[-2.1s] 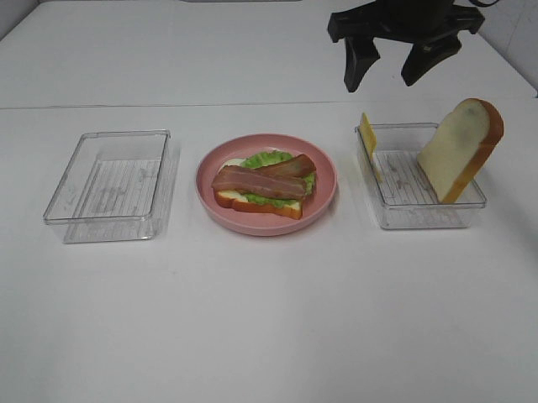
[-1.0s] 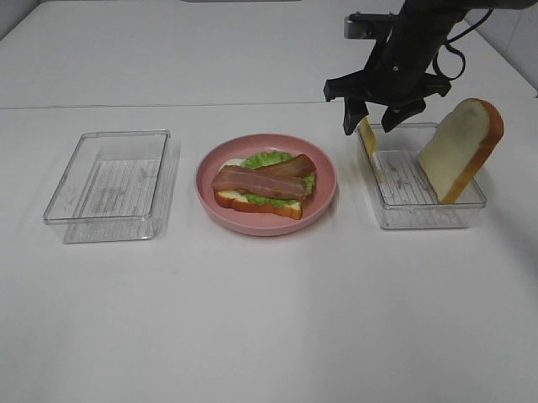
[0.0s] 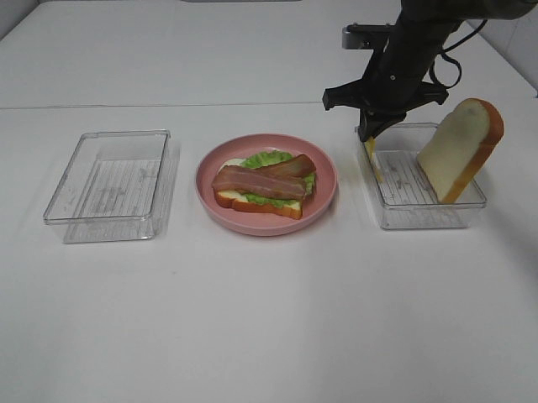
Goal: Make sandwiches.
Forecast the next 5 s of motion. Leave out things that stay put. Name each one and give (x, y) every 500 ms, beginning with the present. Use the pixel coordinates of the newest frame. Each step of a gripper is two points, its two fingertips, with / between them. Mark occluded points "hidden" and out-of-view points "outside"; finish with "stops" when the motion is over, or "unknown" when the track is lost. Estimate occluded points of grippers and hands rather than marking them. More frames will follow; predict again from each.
yellow cheese slice: (370, 147) (370, 124) (347, 68) (246, 92) (235, 137) (254, 155) (273, 171) (284, 182) stops
black robot gripper: (362, 141)/(367, 139) (368, 115)/(372, 114) (346, 56)/(350, 57) (246, 77)/(250, 80) (234, 120)/(238, 124) (252, 140)/(267, 143) (276, 128)/(311, 130) (332, 85)/(385, 89) (456, 62)/(514, 70) (467, 104)/(517, 110) (469, 126)/(500, 121)

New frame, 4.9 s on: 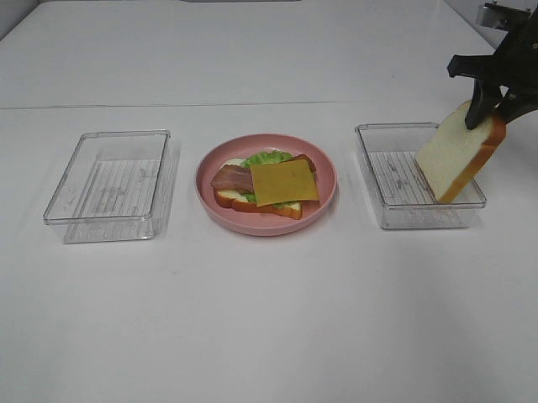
white bread slice: (461, 151) (456, 132) (383, 106) (287, 110) (259, 128) (252, 142) (247, 151) (256, 161) (261, 166) stops
black robot gripper: (469, 128)/(501, 123) (468, 107)/(494, 104) (399, 82)/(426, 82) (306, 85)/(331, 90) (281, 106)/(303, 117) (275, 123)/(295, 134) (268, 133)/(289, 144) (268, 133)/(304, 160) (291, 129)/(340, 153) (364, 96)/(428, 101) outside

